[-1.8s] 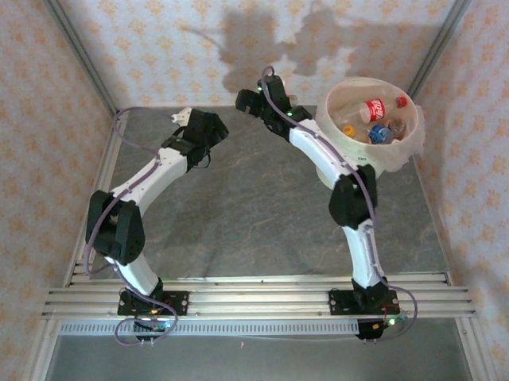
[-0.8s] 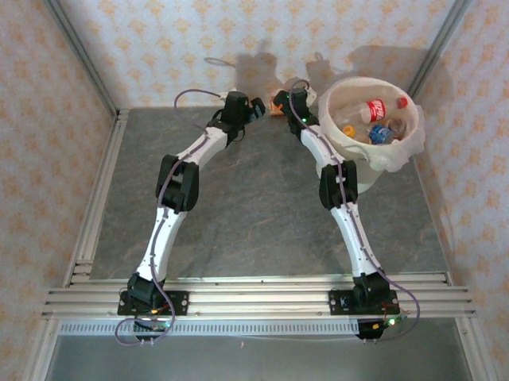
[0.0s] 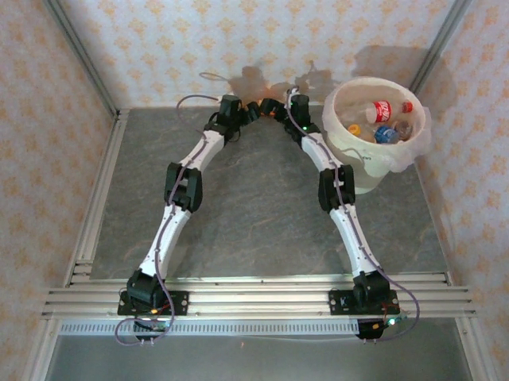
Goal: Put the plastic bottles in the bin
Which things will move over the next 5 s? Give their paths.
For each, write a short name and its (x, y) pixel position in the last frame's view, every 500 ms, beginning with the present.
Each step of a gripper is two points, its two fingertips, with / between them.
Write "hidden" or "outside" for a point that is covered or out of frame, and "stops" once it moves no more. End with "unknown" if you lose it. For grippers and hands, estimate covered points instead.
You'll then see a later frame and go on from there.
clear bottle with orange label: (266, 109) (242, 111) (237, 121) (231, 114) (230, 111) (228, 108) (226, 107) (225, 110) (224, 112) (218, 115) (210, 121)
robot's left gripper: (235, 118)/(254, 108) (211, 125)/(226, 108) (209, 125)/(222, 106) (209, 121)/(222, 102) (205, 119)/(223, 106) (209, 115)/(230, 111) (200, 120)/(218, 108) (197, 102)/(214, 89) (201, 118)/(215, 100) (204, 117)/(217, 97) (198, 120)/(214, 103)
robot's right gripper: (261, 103)/(277, 110) (231, 116)/(247, 112) (221, 116)/(236, 115) (221, 112)/(235, 115) (259, 102)/(276, 108) (261, 102)/(280, 107) (252, 83)/(269, 91) (244, 97)/(259, 107) (238, 102)/(252, 112) (214, 117)/(229, 122) (201, 132)/(214, 132)

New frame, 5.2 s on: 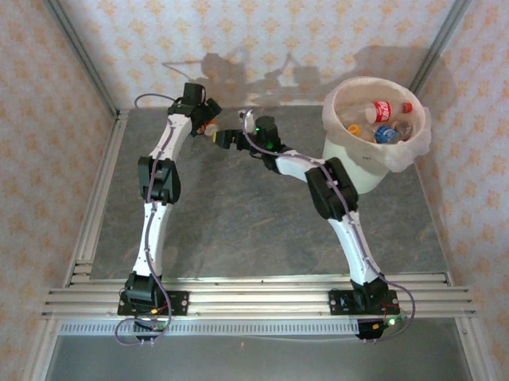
clear bottle with orange label: (207, 124) (203, 128) (227, 131) (269, 127) (283, 136) (301, 133) (368, 113) (394, 110) (392, 118) (391, 125) (391, 125)
robot's left gripper: (197, 127)/(214, 111) (197, 134)/(210, 126) (218, 145)/(232, 140) (264, 151)/(275, 154) (277, 154)/(284, 160) (280, 151)/(288, 159) (269, 149)/(286, 159) (233, 145)/(261, 146) (188, 152)/(217, 142) (188, 153)/(216, 143) (152, 157)/(182, 144)
robot's right gripper: (213, 135)/(227, 134) (246, 136)/(266, 131) (284, 137)/(309, 139) (284, 122)/(302, 130) (282, 120)/(292, 127) (284, 117)/(293, 120) (394, 82)/(410, 92) (383, 104)/(402, 99) (372, 120)/(395, 102) (375, 92)/(410, 86) (386, 101)/(422, 105)

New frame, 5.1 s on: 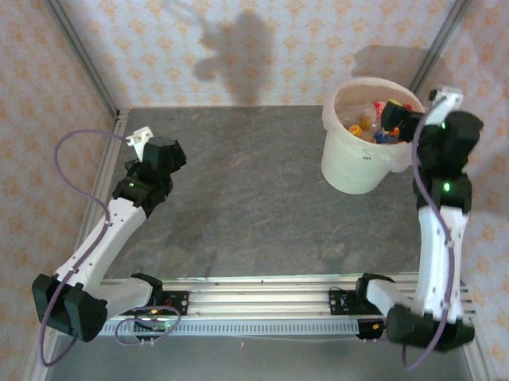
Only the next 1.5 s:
robot's left gripper: (139, 160)/(170, 146) (119, 185)/(148, 172) (146, 180)/(173, 175) (146, 183)/(174, 177)
robot's right gripper: (394, 103)/(431, 108) (377, 165)/(402, 182) (364, 178)/(387, 192) (336, 182)/(363, 186)

